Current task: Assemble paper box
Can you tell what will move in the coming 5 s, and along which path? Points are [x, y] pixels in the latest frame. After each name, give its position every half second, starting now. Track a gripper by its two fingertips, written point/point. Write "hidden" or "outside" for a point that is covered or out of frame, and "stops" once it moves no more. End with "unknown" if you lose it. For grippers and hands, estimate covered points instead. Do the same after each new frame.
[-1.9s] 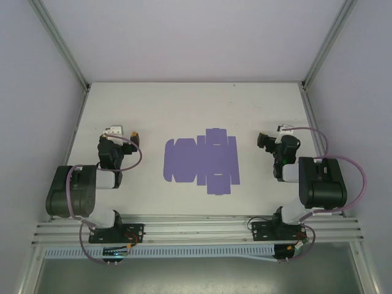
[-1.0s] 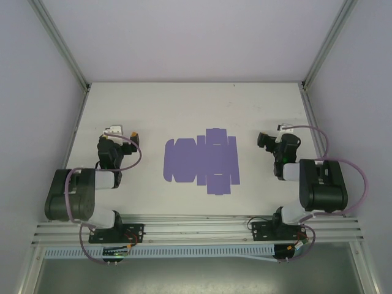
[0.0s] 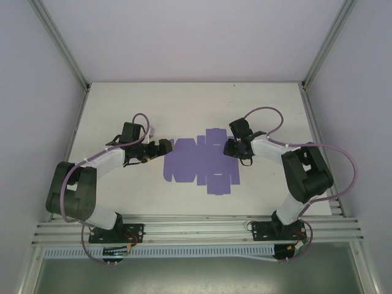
purple paper box blank: [202, 161] [202, 161] [202, 160] [203, 157] [205, 151] [206, 149] [207, 149] [203, 129] [205, 128] [203, 124] [197, 131]
robot's left gripper: [157, 153]/[172, 147] [162, 158]/[177, 152] [164, 158]/[181, 152] [167, 157]/[184, 150] [172, 133]/[186, 128] [186, 138]/[193, 137] [186, 138]/[187, 138] [179, 129]/[179, 129] [177, 131]/[177, 131] [176, 126]/[177, 126] [180, 134]/[181, 133]
robot's right gripper: [227, 149]/[235, 151] [229, 151]/[237, 153] [230, 151]/[237, 154] [230, 151]/[236, 154] [230, 150]/[237, 152] [230, 149]/[236, 152] [229, 149]/[238, 151] [243, 143]/[254, 146] [238, 134]/[243, 136] [235, 129]/[235, 129] [214, 130]/[214, 130]

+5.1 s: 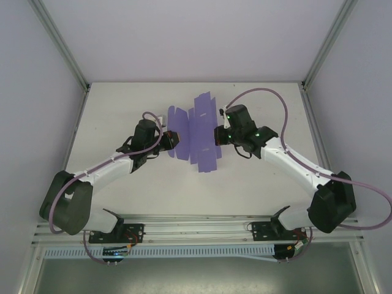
purple paper box blank: [196, 133] [202, 145] [208, 160] [208, 158] [208, 158] [208, 160] [209, 161] [205, 161] [201, 160] stops
robot's left gripper: [179, 134]/[180, 134] [165, 157]/[181, 153] [155, 145]/[172, 141] [162, 144]/[178, 147] [190, 147]/[197, 149] [178, 128]/[188, 129] [188, 128]/[197, 129] [193, 132]/[200, 132] [198, 128]/[203, 127] [186, 131]/[197, 129] [155, 136]/[171, 141]
robot's right gripper: [215, 131]/[215, 131] [224, 132]/[224, 132] [215, 135]/[215, 135] [216, 133]/[216, 133] [216, 133]/[216, 133] [216, 134]/[216, 134] [216, 134]/[216, 134] [213, 132]/[213, 132] [210, 136]/[210, 136] [208, 137]/[208, 137] [211, 139]/[211, 139]

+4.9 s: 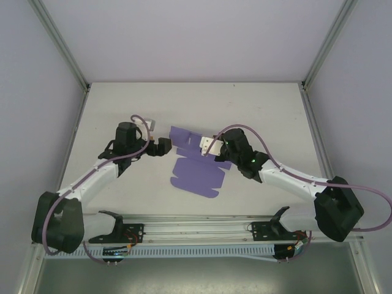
purple paper box blank: [202, 161] [202, 166] [201, 165] [201, 164] [200, 163] [200, 163] [200, 159] [201, 153] stops
robot's left gripper: [153, 136]/[170, 139] [164, 129]/[173, 137] [175, 132]/[178, 139] [176, 135]/[176, 135] [176, 136]/[176, 136] [176, 137]/[176, 137] [172, 128]/[177, 137] [170, 137]/[179, 141] [179, 141]/[183, 143] [179, 143]/[182, 145] [181, 139]/[185, 141]
robot's right gripper: [211, 138]/[211, 138] [211, 141]/[211, 141] [211, 140]/[211, 140] [212, 138]/[213, 137] [217, 141]/[219, 136] [218, 136]/[218, 134] [219, 132]/[219, 132] [222, 129]/[222, 129] [222, 130]/[223, 130] stops

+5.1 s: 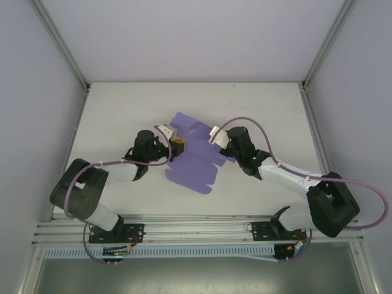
purple paper box blank: [200, 154] [202, 156] [206, 157] [206, 158] [203, 159] [201, 160] [201, 160] [201, 161] [202, 162] [202, 160] [197, 156]
robot's left gripper: [182, 138]/[186, 141] [187, 144]/[190, 146] [191, 144]/[196, 148] [198, 149]/[204, 154] [212, 148]/[217, 153] [200, 147]/[208, 153] [167, 146]/[182, 150] [173, 152]/[186, 156] [186, 150]/[191, 153] [184, 151]/[189, 155] [179, 150]/[185, 156]

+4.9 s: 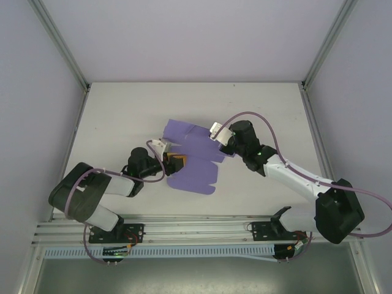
purple paper box blank: [197, 156] [197, 158] [199, 154] [202, 154] [198, 160] [198, 162] [200, 163] [202, 164] [204, 165] [204, 163] [204, 159]
robot's left gripper: [180, 150]/[186, 156] [182, 144]/[186, 147] [187, 144]/[188, 144] [187, 143]/[188, 143] [178, 150]/[183, 150] [178, 151]/[181, 151] [185, 155]/[187, 155] [190, 154]/[195, 155] [192, 154]/[198, 155] [188, 154]/[197, 155] [169, 141]/[182, 142]
robot's right gripper: [220, 131]/[220, 131] [219, 134]/[219, 134] [221, 133]/[221, 133] [216, 138]/[216, 138] [212, 140]/[213, 140] [213, 139]/[213, 139] [213, 142]/[213, 142] [214, 143]/[214, 143] [217, 145]/[217, 145] [217, 143]/[217, 143] [218, 134]/[218, 134]

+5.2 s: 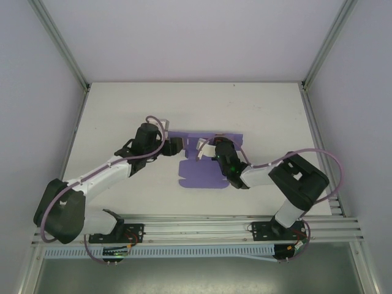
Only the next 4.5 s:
purple paper box blank: [205, 158] [205, 155] [205, 151] [205, 146] [206, 147] [205, 149] stops
robot's left gripper: [168, 138]/[181, 138] [162, 123]/[174, 124] [175, 120]/[182, 126] [178, 125]/[180, 126] [183, 133]/[184, 133] [178, 138]/[179, 138] [181, 139]/[182, 139] [169, 142]/[183, 142] [147, 128]/[158, 126] [178, 142]/[185, 145]
robot's right gripper: [216, 134]/[216, 134] [215, 135]/[215, 135] [217, 127]/[217, 127] [217, 124]/[217, 124] [215, 126]/[215, 126] [215, 126]/[215, 126] [214, 127]/[214, 127] [217, 128]/[217, 128] stops

